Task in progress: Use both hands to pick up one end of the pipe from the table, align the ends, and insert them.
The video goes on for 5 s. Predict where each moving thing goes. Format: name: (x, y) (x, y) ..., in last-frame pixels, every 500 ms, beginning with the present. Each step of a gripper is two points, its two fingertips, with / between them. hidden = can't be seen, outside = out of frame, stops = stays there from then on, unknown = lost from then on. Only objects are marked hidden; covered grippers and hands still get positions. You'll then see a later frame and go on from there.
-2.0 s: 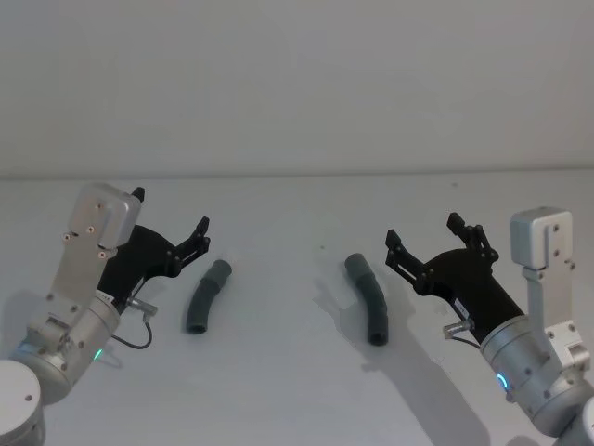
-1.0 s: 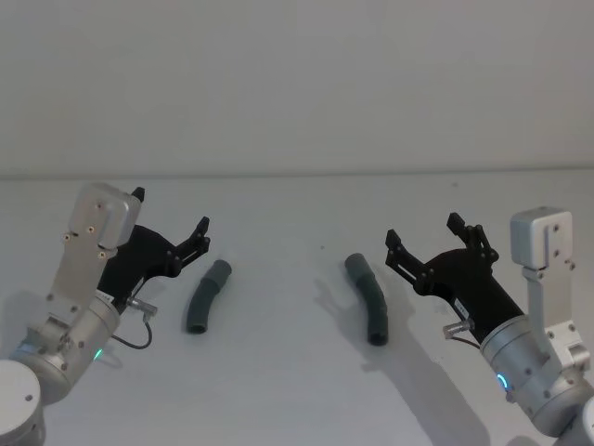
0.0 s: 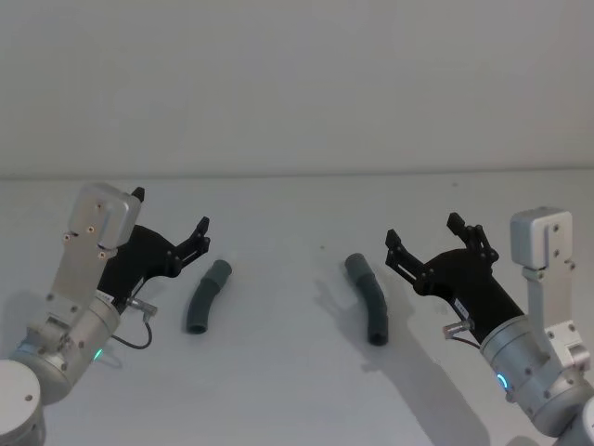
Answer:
robot's left gripper: (144, 191)/(204, 220) (144, 190)/(204, 220) (145, 190)/(205, 220) (153, 191)/(210, 219) (163, 213)/(218, 238) (174, 230)/(228, 255) (175, 241)/(228, 265) (178, 253)/(230, 276) (181, 263)/(231, 286) (182, 266)/(232, 290) (188, 269)/(229, 289)

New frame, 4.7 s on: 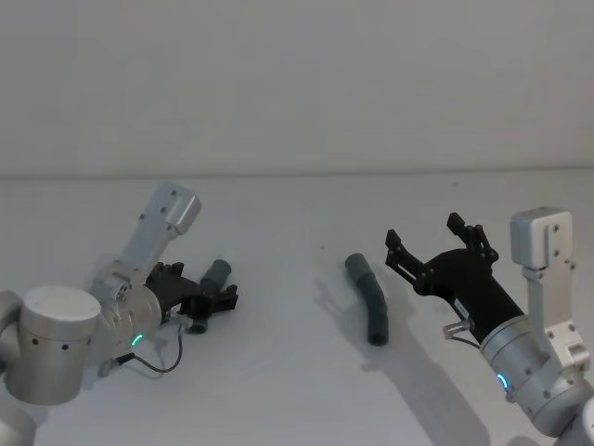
robot's left gripper: (182, 267)/(232, 290) (190, 270)/(227, 288) (192, 272)/(223, 287) (194, 273)/(220, 286) (196, 274)/(218, 284) stops
robot's right gripper: (390, 233)/(451, 215) (390, 233)/(451, 215) (390, 233)/(451, 215) (390, 233)/(451, 215) (390, 233)/(451, 215) (390, 233)/(451, 215) (386, 232)/(444, 218) (372, 241)/(427, 228) (353, 258)/(405, 240) (338, 272)/(388, 251) (338, 284)/(386, 262)

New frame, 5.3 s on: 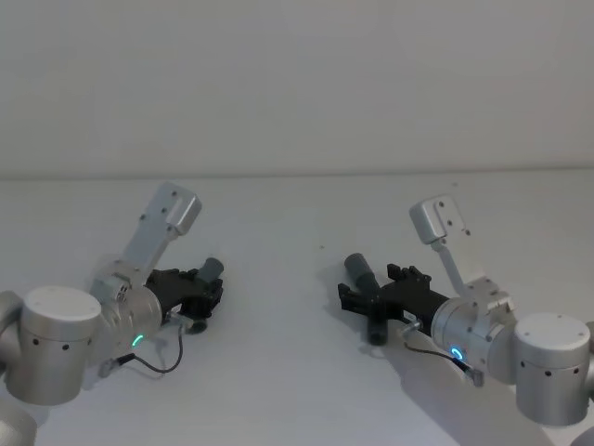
dark hose with white connector: (202, 292) (202, 292) (202, 292) (202, 292) (203, 290) (210, 276) (228, 246) (238, 241) (234, 248) (240, 249) (247, 251)
dark curved hose: (371, 297) (372, 297) (372, 297) (376, 295) (376, 295) (376, 294) (376, 294) (376, 291) (388, 282) (397, 276) (406, 269)
robot's left gripper: (198, 275)/(215, 284) (198, 275)/(215, 284) (198, 275)/(215, 284) (198, 275)/(215, 284) (198, 275)/(215, 284) (211, 259)/(227, 270) (236, 230)/(250, 245) (255, 219)/(266, 239) (256, 231)/(263, 252) (260, 235)/(266, 257) (273, 233)/(277, 256)
robot's right gripper: (341, 288)/(388, 267) (342, 290)/(388, 269) (350, 285)/(378, 272) (359, 281)/(371, 275) (359, 281)/(371, 276) (359, 281)/(371, 276) (359, 282)/(371, 276) (355, 281)/(366, 271) (365, 276)/(373, 263) (385, 267)/(392, 253) (382, 266)/(387, 251)

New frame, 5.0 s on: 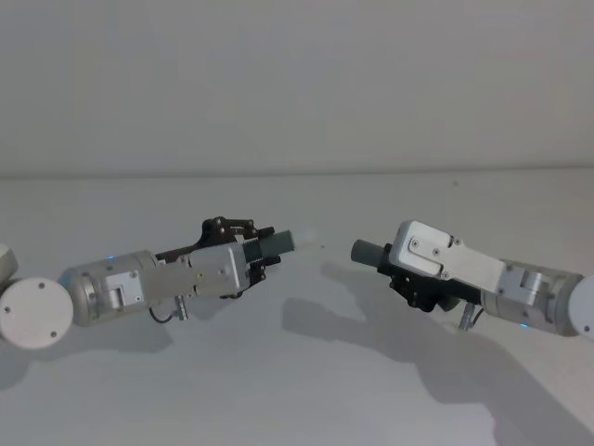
dark hose with white connector: (247, 251) (241, 253) (236, 255) stops
dark curved hose: (406, 269) (398, 268) (390, 267) (385, 267) (381, 267) (373, 260) (368, 256) (365, 253) (362, 250) (360, 246) (358, 244)
robot's left gripper: (273, 233)/(277, 256) (267, 241)/(270, 263) (262, 238)/(266, 260) stops
robot's right gripper: (382, 266)/(387, 251) (378, 263)/(382, 247) (367, 267)/(370, 250) (360, 273)/(362, 256) (355, 271)/(358, 254) (348, 265)/(350, 248) (344, 262)/(345, 245) (342, 257)/(343, 240) (337, 256)/(338, 239) (335, 253)/(336, 236) (335, 248)/(337, 231)

